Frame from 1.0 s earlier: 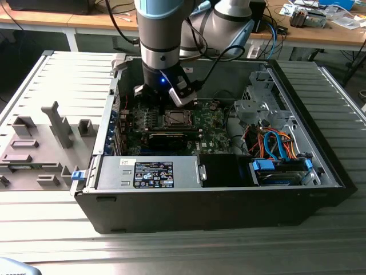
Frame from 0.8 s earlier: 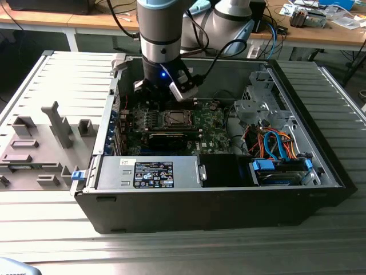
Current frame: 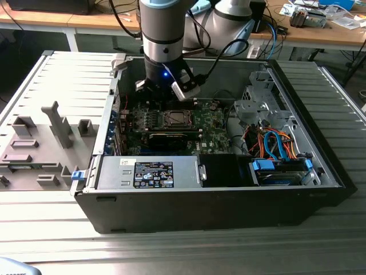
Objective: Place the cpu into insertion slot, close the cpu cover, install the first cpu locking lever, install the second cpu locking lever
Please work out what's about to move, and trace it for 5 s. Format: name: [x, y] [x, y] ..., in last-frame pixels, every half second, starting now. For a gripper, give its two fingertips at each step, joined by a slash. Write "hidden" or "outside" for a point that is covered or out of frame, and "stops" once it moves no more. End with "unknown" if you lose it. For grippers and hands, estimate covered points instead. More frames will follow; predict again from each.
gripper: [165, 111]/[165, 111] [171, 114]/[171, 114] [171, 119]/[171, 119] [170, 120]/[170, 120] [167, 123]/[167, 123] [165, 125]/[165, 125] [163, 127]/[163, 127] stops

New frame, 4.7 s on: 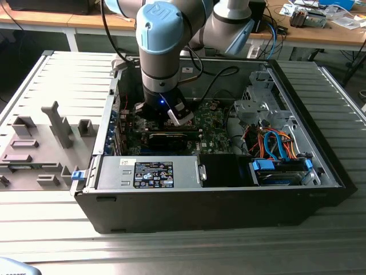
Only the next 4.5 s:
metal cpu locking lever: [160, 123] [164, 123] [167, 123] [172, 123] [174, 124] stops
gripper: [162, 127]/[161, 127] [163, 126]/[163, 126] [169, 125]/[169, 125] [173, 124]/[173, 124] [175, 125]/[175, 125] [175, 123]/[175, 123] [176, 122]/[176, 122] [177, 119]/[177, 119] stops

